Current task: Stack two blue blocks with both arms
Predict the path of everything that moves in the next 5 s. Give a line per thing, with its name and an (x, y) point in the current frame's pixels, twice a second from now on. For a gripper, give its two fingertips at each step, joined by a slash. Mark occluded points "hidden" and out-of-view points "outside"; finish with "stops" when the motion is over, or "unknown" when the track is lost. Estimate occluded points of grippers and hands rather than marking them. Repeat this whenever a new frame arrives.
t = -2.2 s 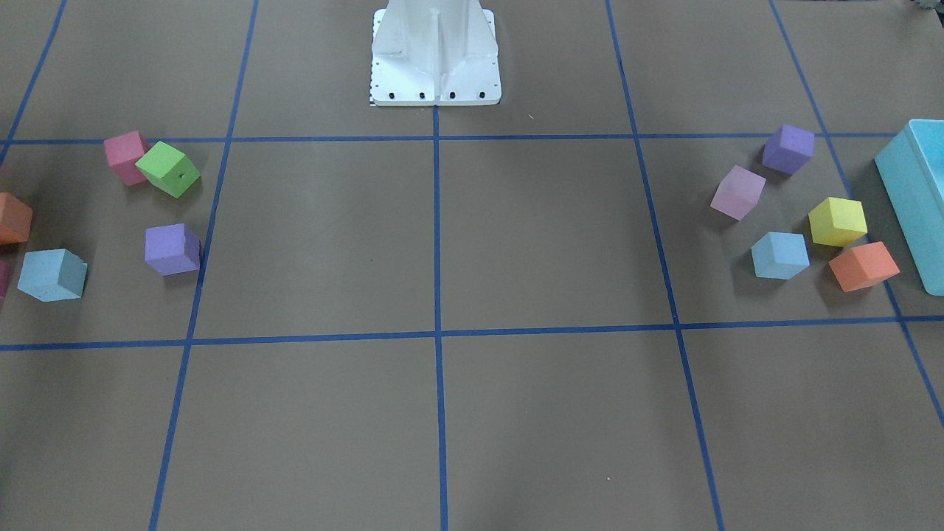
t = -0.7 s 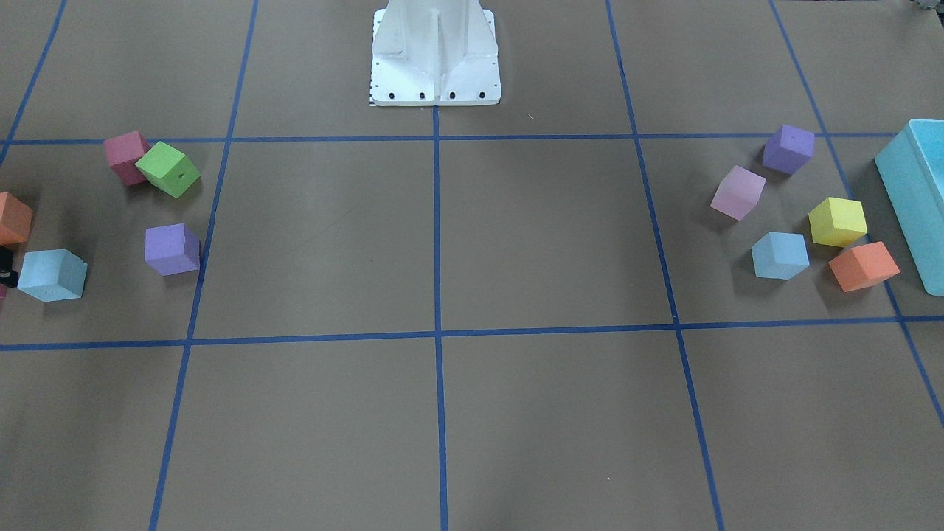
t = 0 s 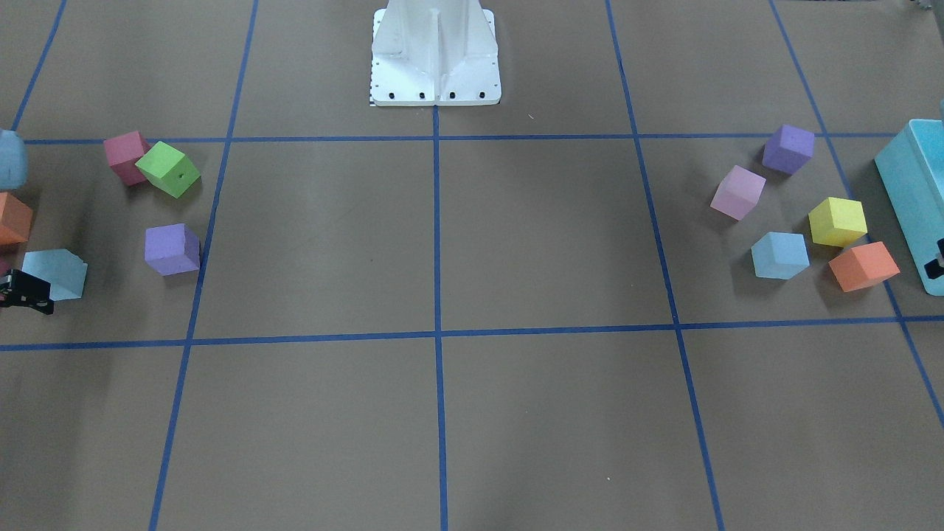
light blue block: (53, 274) (53, 274) (53, 274) (53, 274) (53, 274) (53, 274) (53, 275) (52, 275) (52, 276) (54, 278) (85, 271)
robot's left gripper: outside/(922, 275) (929, 289)/(874, 280) (882, 279)/(833, 271) (856, 275)/(809, 267) stops
robot's right gripper: (45, 308)/outside (53, 294)/outside (47, 269)/outside (58, 266)/outside (58, 271)/outside (59, 271)/outside (72, 269)/(14, 275) (75, 268)/(17, 273) (73, 271)/(23, 276) (70, 274)/(35, 277) (86, 277)/(51, 282)

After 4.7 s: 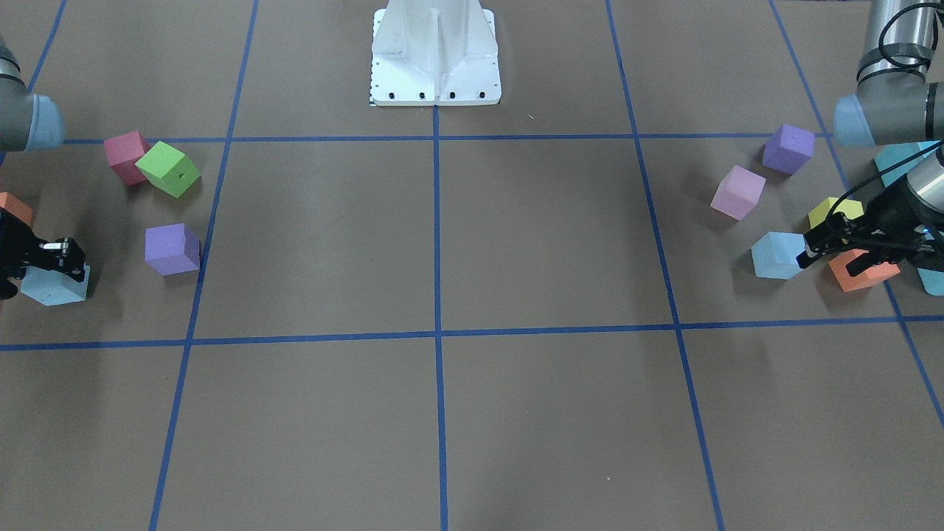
light blue block: (56, 279) (112, 264) (168, 249) (223, 236) (274, 224) (325, 213) (371, 214) (412, 225) (423, 230) (432, 235) (436, 237)
robot's left gripper: (848, 273)/(801, 265) (850, 274)/(803, 269) (840, 271)/(795, 274) (814, 263)/(769, 267) (801, 266)/(753, 264) stops
robot's right gripper: (76, 275)/(41, 279) (98, 276)/(61, 281) (160, 253)/(119, 256) (250, 230)/(212, 230) (296, 213)/(260, 213) (331, 205)/(296, 205) (397, 214)/(363, 213) (430, 225)/(397, 223) (446, 233)/(415, 232) (448, 236)/(417, 235) (450, 240)/(420, 239)

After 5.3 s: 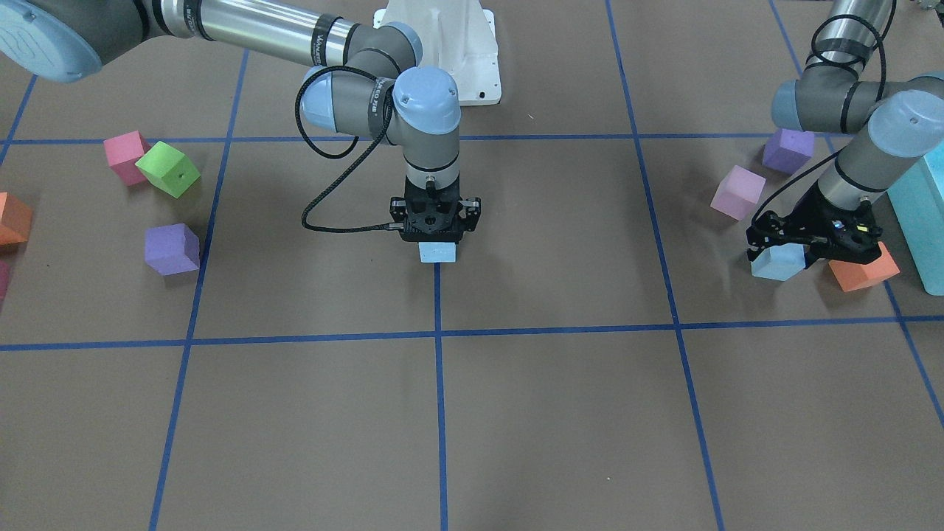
light blue block: (779, 255) (777, 255) (775, 255) (767, 254) (757, 252) (666, 239) (570, 225) (490, 215) (473, 219) (455, 222) (445, 222)
robot's left gripper: (801, 266)/(752, 258) (800, 267)/(753, 259) (793, 268)/(756, 262) (785, 264)/(750, 258) (768, 260)/(732, 255) (686, 243)/(645, 241) (565, 218)/(526, 218) (508, 206)/(469, 205) (471, 213)/(430, 215) stops
robot's right gripper: (453, 241)/(421, 241) (463, 240)/(412, 240) (402, 258)/(346, 261) (236, 298)/(170, 307) (21, 324)/outside outside outside outside outside stops

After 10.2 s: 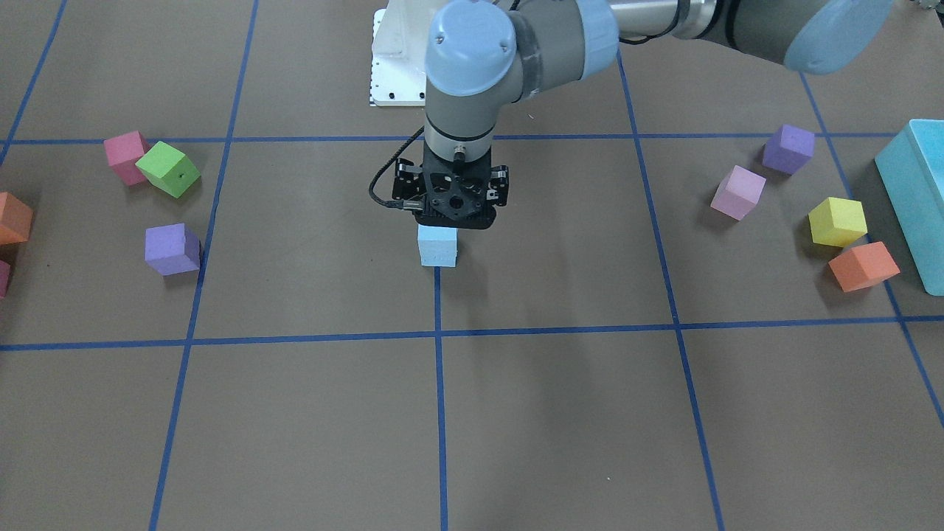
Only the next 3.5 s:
robot's left gripper: (478, 215)/(419, 210) (628, 242)/(564, 230) (851, 265)/(782, 248) outside outside outside stops

